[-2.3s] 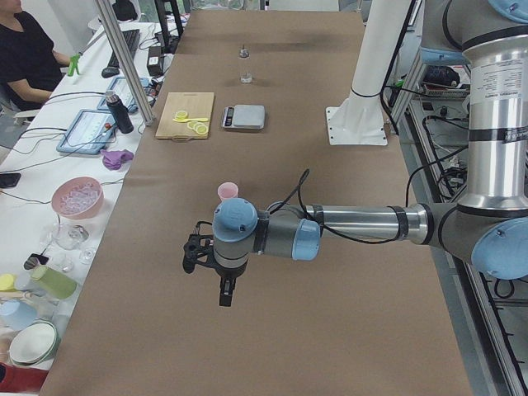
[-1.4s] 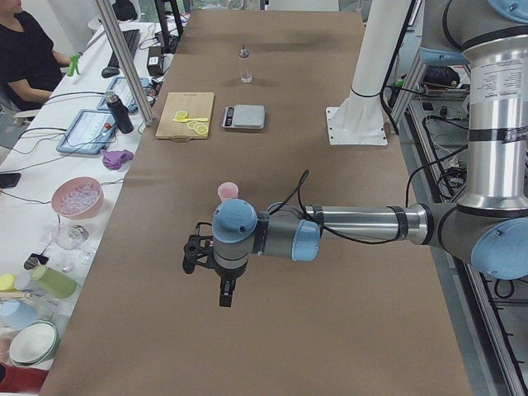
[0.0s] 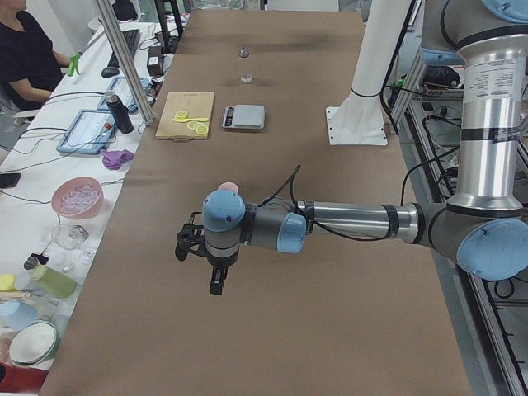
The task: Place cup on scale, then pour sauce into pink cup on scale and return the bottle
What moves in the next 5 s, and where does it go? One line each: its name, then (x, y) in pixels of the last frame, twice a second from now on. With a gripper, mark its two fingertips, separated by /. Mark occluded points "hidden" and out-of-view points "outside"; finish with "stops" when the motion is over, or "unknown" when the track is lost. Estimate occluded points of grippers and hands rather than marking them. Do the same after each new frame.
pink plastic cup: (229, 196) hidden hidden (229, 196) (229, 196) (229, 196) (229, 196) (228, 191) (228, 163) (227, 135) (233, 120)
robot's left gripper: (219, 288)/(226, 258) (217, 282)/(221, 251) (212, 236)/(212, 208) (216, 218)/(214, 194) (223, 215)/(221, 194) (231, 206)/(228, 187) (231, 205)/(229, 190) (231, 205)/(230, 196) (232, 195)/(232, 194) (227, 148)/(227, 148) (243, 104)/(243, 104)

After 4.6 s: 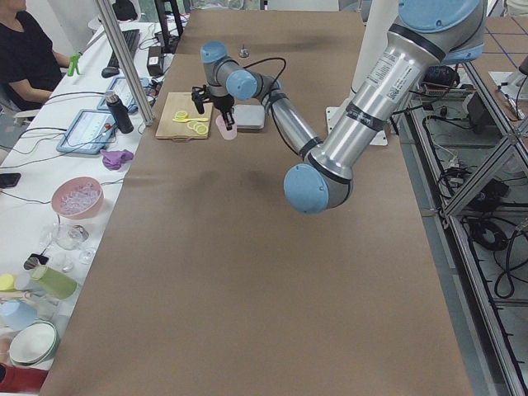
pink plastic cup: (227, 126) (235, 117) (244, 108) (248, 105) stops
robot's left gripper: (230, 131)/(230, 131) (246, 99)/(246, 99) (247, 103)/(247, 103) (254, 107)/(253, 107) (252, 109)/(252, 108) (254, 107)/(249, 99) (258, 110)/(250, 95) (250, 115)/(242, 100) (245, 121)/(238, 106) (244, 126)/(237, 110) (245, 128)/(238, 112)
robot's right gripper: (267, 5)/outside (266, 5)/outside (265, 5)/outside (265, 5)/outside (265, 5)/(266, 0) (263, 2)/outside outside outside (260, 18)/(254, 11) (263, 40)/(258, 32) (262, 52)/(256, 44)

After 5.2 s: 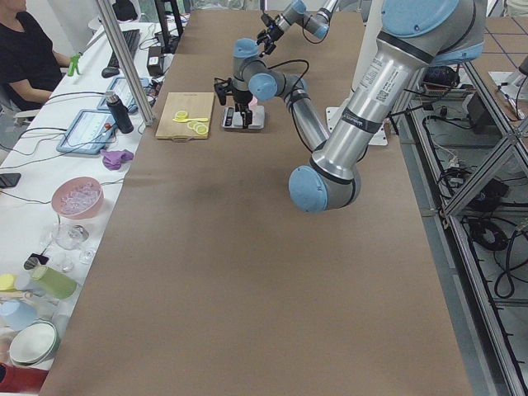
robot's right gripper: (259, 56)/(254, 47) (259, 62)/(254, 52) (256, 67)/(251, 57) (254, 70)/(250, 60) (251, 74)/(247, 64) (250, 74)/(247, 64) (248, 73)/(245, 63) (246, 73)/(243, 64) (241, 72)/(239, 65) (237, 67)/(234, 58) (232, 63)/(228, 52)

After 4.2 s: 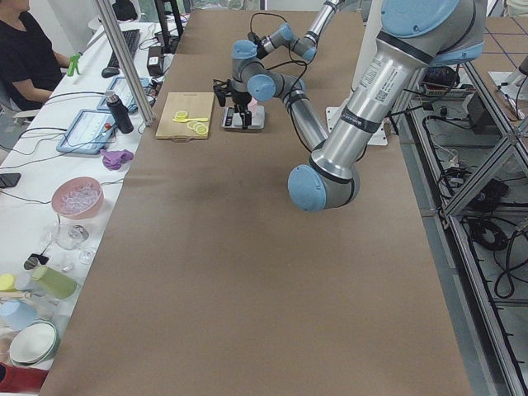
robot's left gripper: (244, 129)/(237, 114) (242, 130)/(235, 114) (238, 139)/(234, 123) (230, 167)/(232, 150) (225, 180)/(229, 163) (224, 183)/(228, 166) (223, 189)/(227, 171) stops
robot's right gripper: (238, 70)/(236, 63) (235, 65)/(231, 54) (232, 63)/(227, 51) (236, 67)/(231, 55) (240, 70)/(235, 59) (241, 70)/(236, 59) (239, 71)/(234, 61) stops

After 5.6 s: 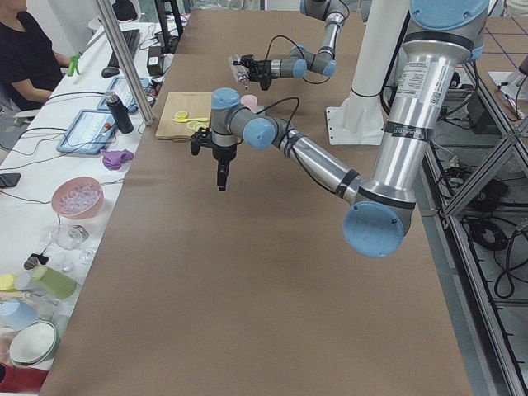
clear glass sauce bottle: (238, 70) (237, 66) (235, 60) (232, 54) (228, 55) (227, 57) (228, 58) stops
robot's right gripper: (237, 72)/(233, 62) (236, 77)/(232, 64) (234, 68)/(230, 56) (231, 62)/(228, 52) (226, 61)/(225, 53) (226, 63)/(225, 56) (227, 64)/(226, 57) (227, 64)/(227, 56) (229, 63)/(229, 54) (240, 57)/(238, 50) (254, 44)/(251, 38)

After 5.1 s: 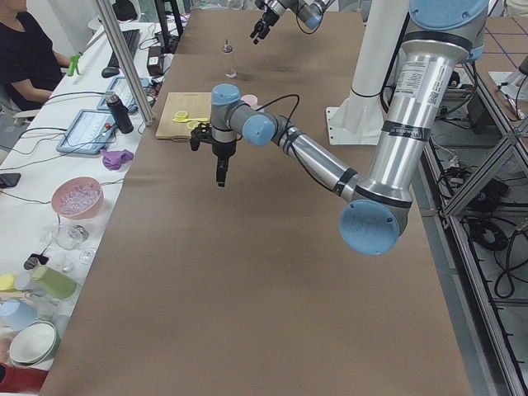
robot's left gripper: (222, 186)/(225, 169) (222, 186)/(225, 169) (222, 186)/(225, 168) (221, 189)/(225, 171) (217, 199)/(221, 181) (207, 230)/(212, 207) (223, 272)/(229, 244) (241, 290)/(243, 261) (243, 296)/(245, 266) stops
robot's right gripper: (254, 42)/(252, 36) (251, 20)/(248, 15) (248, 3)/outside (255, 7)/(255, 3) (261, 12)/(262, 7) (263, 6)/(265, 2) (266, 7)/(268, 1) (268, 9)/(270, 5) (266, 7)/(268, 3) (261, 3)/outside (260, 2)/outside

